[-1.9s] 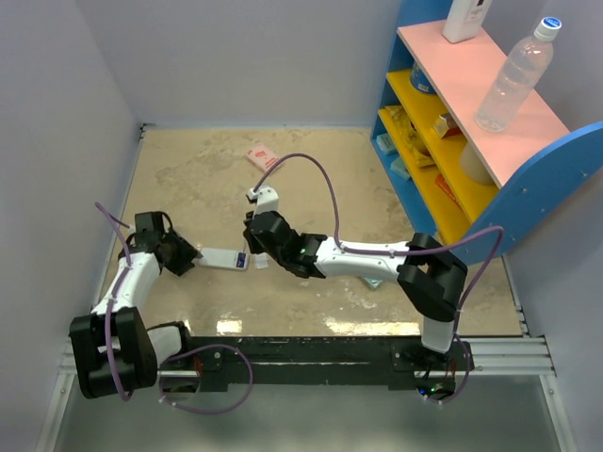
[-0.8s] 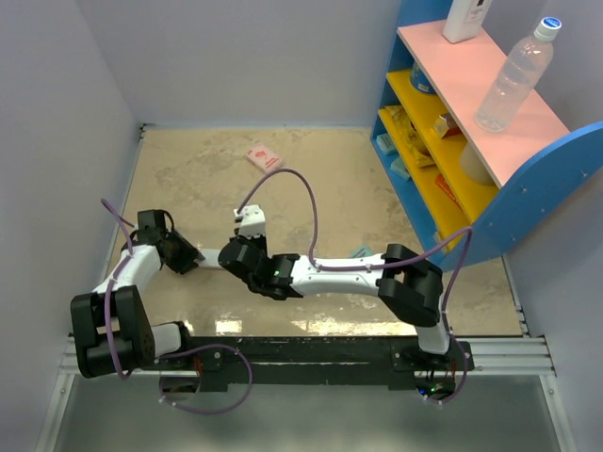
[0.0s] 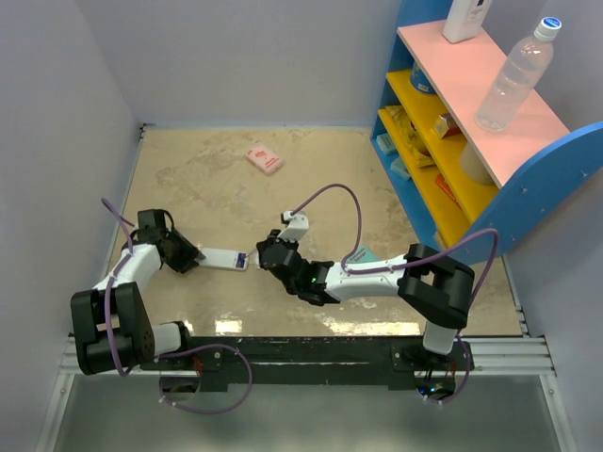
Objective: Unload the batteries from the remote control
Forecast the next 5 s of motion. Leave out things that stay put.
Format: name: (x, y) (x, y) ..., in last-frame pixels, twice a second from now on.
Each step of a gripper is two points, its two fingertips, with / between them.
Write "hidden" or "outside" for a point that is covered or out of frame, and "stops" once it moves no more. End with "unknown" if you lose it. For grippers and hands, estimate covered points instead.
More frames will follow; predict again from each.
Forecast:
white remote control: (223, 259) (223, 259) (223, 259) (224, 259) (224, 259) (224, 259) (224, 258) (225, 258) (219, 274) stops
small purple battery: (241, 259) (241, 259) (241, 259) (241, 259) (241, 259) (241, 259) (226, 255) (215, 278) (206, 304) (197, 315) (188, 315)
thin screwdriver: (257, 250) (259, 250) (261, 246) (264, 240) (264, 239) (258, 235) (251, 234) (250, 234) (226, 267) (214, 292) (208, 303)
robot's left gripper: (197, 263)/(203, 257) (197, 263)/(203, 257) (198, 263)/(203, 257) (199, 263)/(204, 257) (199, 262)/(204, 257) (199, 262)/(204, 257) (199, 262)/(204, 256) (200, 262)/(205, 256) (195, 256)/(204, 246) (188, 255)/(198, 244) (179, 259)/(189, 247)
robot's right gripper: (261, 245)/(263, 245) (265, 243)/(267, 244) (267, 240)/(268, 241) (271, 233)/(272, 233) (270, 233)/(272, 234) (264, 226)/(265, 226) (254, 223)/(256, 223) (253, 223)/(255, 223) (212, 272)/(213, 272) (208, 290)/(209, 289) (209, 288)/(210, 287)

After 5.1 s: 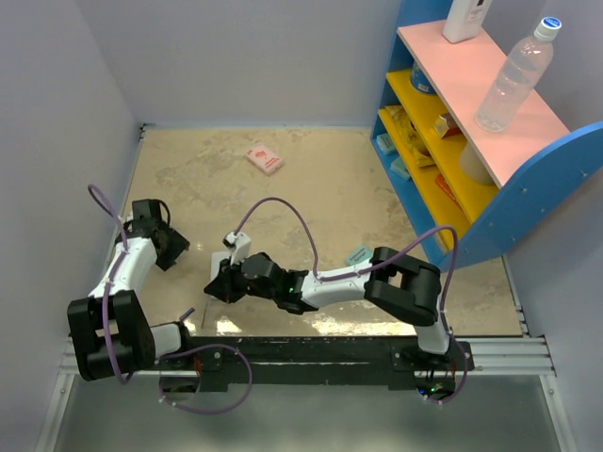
small purple battery: (187, 314) (184, 312) (183, 309) (184, 310) (186, 314) (188, 316) (188, 306) (186, 287) (184, 267) (183, 253) (183, 249)
thin screwdriver: (207, 303) (193, 300) (197, 288) (203, 282) (202, 291) (193, 299) (199, 289) (197, 277) (196, 270) (211, 262) (222, 254)
robot's left gripper: (174, 261)/(185, 249) (156, 273)/(165, 260) (154, 276)/(163, 263) (155, 276)/(163, 263) (156, 277)/(164, 265) (156, 277)/(164, 264) (153, 274)/(161, 261) (153, 275)/(161, 263) (152, 266)/(159, 257) (156, 251)/(160, 247) (160, 248)/(163, 245)
robot's right gripper: (207, 288)/(209, 287) (195, 285)/(196, 284) (201, 276)/(202, 275) (211, 262)/(212, 261) (205, 281)/(207, 280) (195, 285)/(197, 284) (205, 273)/(207, 273) (199, 263)/(200, 262) (203, 251)/(204, 250) (217, 247)/(219, 246) (226, 233)/(228, 232)

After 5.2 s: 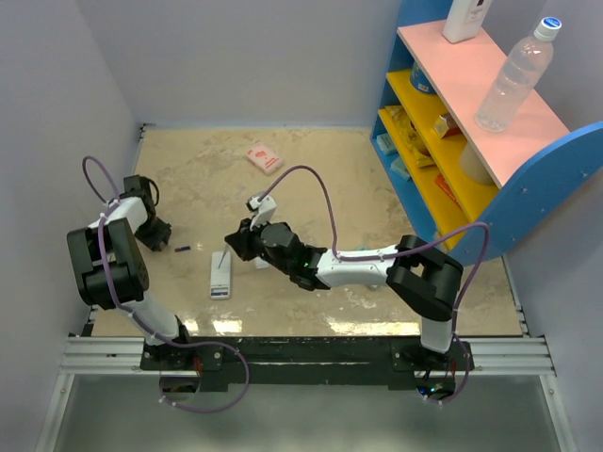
white remote control: (220, 275) (220, 275) (220, 275) (220, 276) (223, 280) (222, 284) (216, 285) (222, 278) (223, 272) (225, 268) (233, 265)
thin screwdriver: (225, 251) (223, 264) (224, 269) (223, 270) (219, 267) (224, 259) (230, 250) (218, 247) (207, 245) (209, 243) (217, 242)
robot's left gripper: (159, 249)/(164, 243) (171, 229)/(180, 221) (203, 242)/(212, 237) (227, 247)/(236, 244) (205, 216)/(214, 213) (191, 239)/(198, 235) (193, 259)/(198, 256) (194, 266)/(199, 263) (190, 270)/(194, 267) (196, 270)/(199, 268) (210, 269)/(212, 268)
robot's right gripper: (228, 237)/(229, 237) (222, 254)/(223, 253) (225, 257)/(227, 256) (229, 257)/(230, 256) (220, 254)/(222, 254) (236, 244)/(238, 244) (235, 240)/(237, 239) (218, 233)/(219, 233) (209, 232)/(210, 231) (204, 230)/(206, 229) (221, 228)/(222, 227)

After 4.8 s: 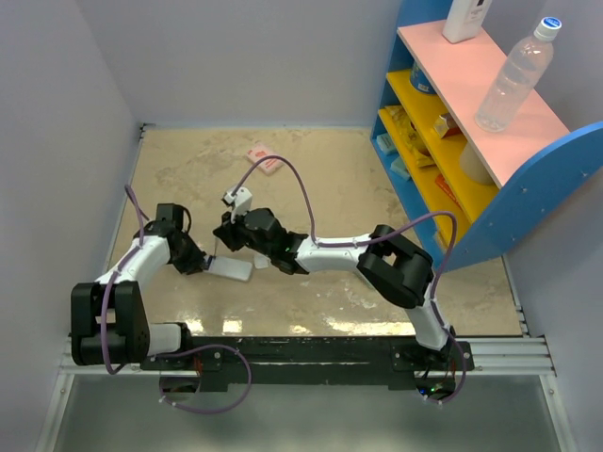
white remote control: (229, 267) (241, 261) (241, 261) (241, 261) (241, 261) (241, 260) (241, 259) (242, 258) (243, 258) stops
thin screwdriver: (216, 242) (220, 242) (229, 244) (227, 243) (228, 243) (230, 244) (235, 245) (240, 245) (242, 245) stops
small white battery cover: (261, 261) (270, 257) (271, 256) (271, 256) (271, 256) (272, 255) (273, 255) (275, 255) stops
robot's left gripper: (203, 269)/(205, 268) (217, 275)/(219, 273) (208, 266)/(209, 266) (214, 270)/(215, 269) (214, 270)/(215, 269) (214, 269)/(215, 269) (216, 268)/(216, 268) (216, 267)/(216, 267) stops
robot's right gripper: (217, 229)/(219, 228) (222, 229)/(223, 228) (230, 233)/(232, 232) (229, 230)/(230, 229) (229, 230)/(231, 229) (231, 233)/(232, 232) (240, 233)/(241, 233) (247, 234)/(248, 234) stops

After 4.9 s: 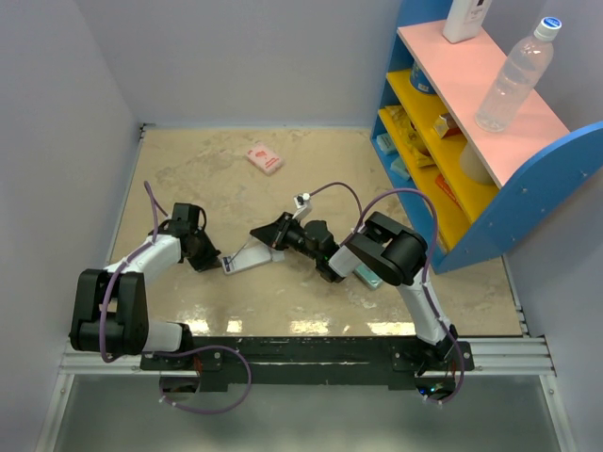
white remote control: (247, 260) (245, 257) (243, 250) (227, 242) (227, 247) (231, 249) stops
robot's left gripper: (220, 264)/(220, 264) (220, 266)/(220, 266) (222, 265)/(222, 265) (225, 264)/(225, 264) (212, 269)/(212, 269) (215, 268)/(215, 268) (216, 267)/(216, 267) (219, 261)/(219, 261) (224, 251)/(224, 251) (223, 250)/(223, 250) (216, 264)/(216, 264)
robot's right gripper: (252, 232)/(252, 232) (251, 232)/(252, 232) (248, 227)/(249, 227) (249, 230)/(250, 231) (252, 238)/(253, 238) (250, 235)/(250, 235) (244, 232)/(245, 232) (242, 229)/(243, 230) (241, 229)/(241, 229) (239, 228)/(240, 229) (249, 234)/(250, 234)

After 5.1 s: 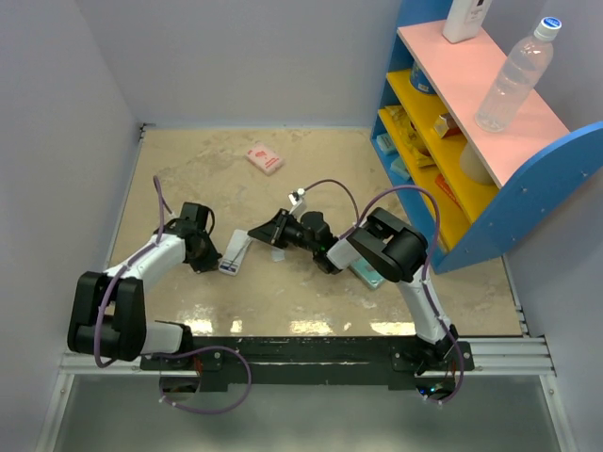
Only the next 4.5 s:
white remote control: (235, 252) (234, 252) (238, 270) (239, 270) (239, 270) (237, 273) (236, 275) (236, 275) (237, 273) (239, 271)
thin screwdriver: (244, 244) (241, 243) (234, 252) (236, 255) (234, 256) (231, 256) (228, 257) (229, 259) (231, 257) (236, 256)
robot's left gripper: (216, 267)/(216, 267) (217, 268)/(217, 268) (227, 260)/(227, 260) (205, 250)/(205, 250) (210, 277)/(210, 277) (212, 276)/(212, 276) (196, 280)/(196, 280) (203, 289)/(203, 289) (211, 286)/(211, 286) (214, 284)/(214, 284)
robot's right gripper: (250, 234)/(250, 235) (245, 233)/(246, 233) (237, 241)/(237, 241) (245, 243)/(246, 243) (239, 244)/(240, 244) (233, 242)/(235, 241) (233, 244)/(235, 243) (233, 246)/(234, 245) (235, 245)/(236, 245) (243, 245)/(244, 245)

